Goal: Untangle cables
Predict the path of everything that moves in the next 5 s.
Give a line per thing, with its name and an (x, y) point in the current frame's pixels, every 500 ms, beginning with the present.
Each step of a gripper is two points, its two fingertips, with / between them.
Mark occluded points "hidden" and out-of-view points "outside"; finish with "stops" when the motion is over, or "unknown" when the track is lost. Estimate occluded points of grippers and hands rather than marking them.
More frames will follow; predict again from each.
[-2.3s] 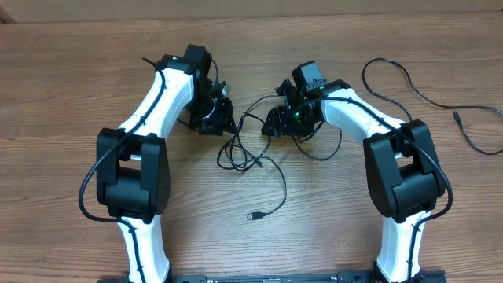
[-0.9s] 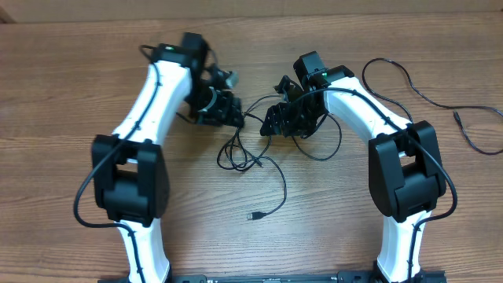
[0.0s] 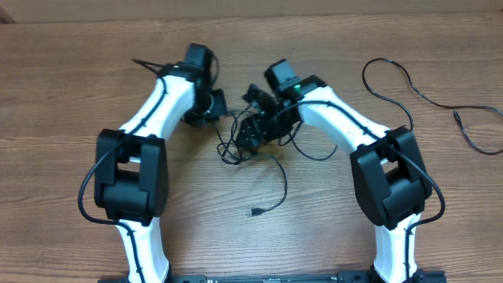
black USB cable: (281, 144) (279, 141) (278, 139) (278, 137) (278, 137) (274, 138) (277, 138) (286, 133) (289, 128) stops
black USB cable: (237, 140) (233, 139) (231, 139) (231, 139) (231, 139) (228, 136) (228, 130) (231, 126) (230, 127) (220, 127) (220, 128)
robot's left gripper: (216, 118)/(216, 118) (214, 116)/(214, 116) (211, 116)/(211, 115) (212, 118)/(212, 117) (215, 119)/(215, 119) (210, 119)/(211, 119) (211, 119)/(211, 119) (209, 120)/(209, 119) (199, 122)/(199, 122) (166, 129)/(166, 129) (161, 129)/(161, 128)
robot's right gripper: (239, 144)/(255, 138) (222, 150)/(237, 140) (215, 147)/(231, 137) (194, 161)/(212, 150) (212, 165)/(213, 165) (207, 149)/(207, 149) (225, 126)/(225, 126) (277, 96)/(277, 96) (339, 109)/(339, 109) (353, 105)/(353, 105) (329, 101)/(329, 101)

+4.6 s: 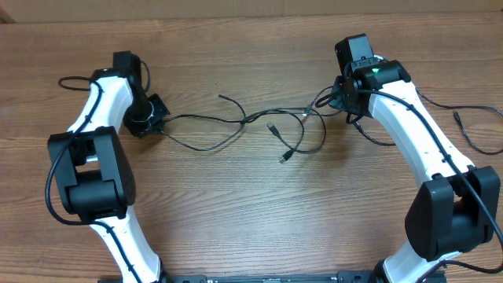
black USB cable: (294, 126) (292, 128) (290, 130) (286, 133) (280, 139) (277, 146) stops
black USB cable: (218, 127) (220, 128) (223, 129) (225, 130) stops
robot's left gripper: (161, 130)/(162, 130) (161, 129)/(162, 128) (158, 132)/(187, 116) (184, 121)/(211, 112) (187, 121)/(212, 113) (188, 121)/(211, 114) (186, 135)/(207, 128) (194, 135)/(201, 132) (198, 127)/(198, 127) stops
robot's right gripper: (349, 103)/(349, 103) (325, 101)/(327, 102) (306, 99)/(329, 107) (264, 104)/(288, 107) (240, 139)/(261, 140) (248, 145)/(258, 145) (238, 144)/(252, 142) (238, 150)/(251, 146) (238, 150)/(251, 147) (238, 150)/(251, 146) (240, 154)/(248, 152)

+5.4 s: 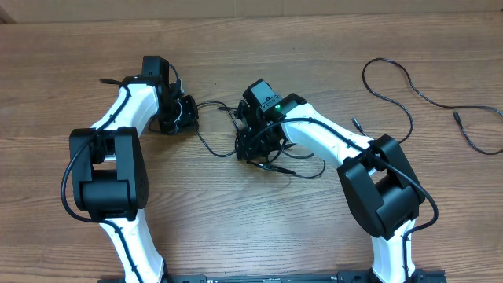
black USB cable: (280, 155) (280, 158) (259, 159) (222, 167) (222, 167) (222, 167) (222, 167) (222, 167) (222, 167) (223, 167) (221, 162)
black USB cable: (227, 133) (227, 133) (225, 132) (225, 139) (225, 139) (225, 139) (225, 139) (225, 139) (225, 139) (225, 139) (215, 141)
robot's right gripper: (241, 157)/(242, 156) (238, 156)/(238, 156) (255, 95)/(255, 95) (343, 79)/(347, 76) (282, 106)/(294, 102) (212, 154)/(225, 147) (193, 208)/(202, 190) (189, 215)/(193, 195) (194, 213)/(197, 196) (201, 205)/(201, 205) (198, 155)/(198, 155)

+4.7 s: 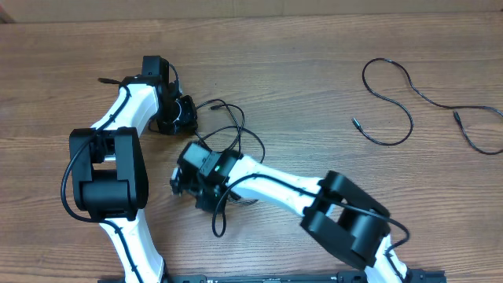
black USB cable: (223, 167) (220, 159) (277, 126) (332, 105) (358, 109) (367, 115) (378, 116) (377, 117) (372, 115) (367, 113) (366, 112)
black USB cable: (225, 139) (209, 141) (226, 133) (236, 127) (241, 128) (217, 128) (175, 125) (178, 131) (195, 132) (213, 127) (217, 127)
robot's left gripper: (192, 126)/(197, 124) (192, 126)/(197, 124) (192, 126)/(197, 124) (192, 126)/(197, 124) (192, 126)/(197, 124) (192, 127)/(192, 127) (146, 144)/(146, 144) (132, 150)/(132, 150) (151, 137)/(152, 135) (175, 126)/(180, 122) (178, 126)/(184, 122)
robot's right gripper: (205, 201)/(205, 201) (212, 138)/(212, 138) (300, 97)/(300, 97) (402, 84)/(402, 84) (441, 95)/(441, 95) (457, 120)/(457, 120) (459, 133)/(459, 133) (456, 139)/(460, 144) (435, 116)/(458, 146) (391, 100)/(420, 117) (350, 106)/(379, 114)

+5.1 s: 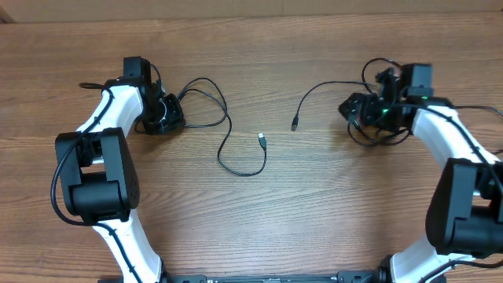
black USB cable: (217, 127) (217, 127) (219, 126) (220, 126) (221, 128) (224, 132) (225, 137) (225, 148) (225, 151) (227, 157) (229, 158)
robot's left gripper: (177, 126)/(184, 122) (180, 126)/(189, 120) (187, 126)/(196, 120) (200, 125)/(205, 122) (193, 117)/(195, 116) (202, 119)/(205, 119) (214, 147)/(216, 146) (223, 155)/(225, 154) (226, 158)/(228, 156) (232, 163)/(234, 162) (233, 163)/(235, 161)
robot's right gripper: (341, 110)/(370, 116) (301, 125)/(324, 123) (256, 131)/(277, 140) (226, 143)/(250, 153) (218, 140)/(240, 150) (216, 140)/(239, 150) (216, 140)/(239, 150) (220, 142)/(238, 151) (225, 146)/(236, 151) (231, 143)/(240, 145) (236, 148)/(246, 148)

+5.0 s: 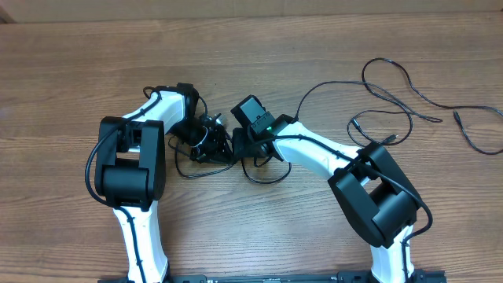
black USB cable: (229, 158) (231, 158) (233, 158) (248, 155) (324, 134) (327, 136) (330, 138) stops
robot's left gripper: (233, 163)/(235, 161) (235, 161)/(235, 161) (227, 143)/(231, 140) (180, 149)/(210, 133) (192, 146)/(223, 133) (205, 142)/(237, 133) (209, 124)/(239, 116) stops
robot's right gripper: (236, 148)/(246, 148) (237, 149)/(238, 149) (242, 148)/(242, 148) (262, 142)/(262, 142) (340, 120)/(346, 121) (337, 109)/(374, 118) (336, 103)/(373, 112) stops

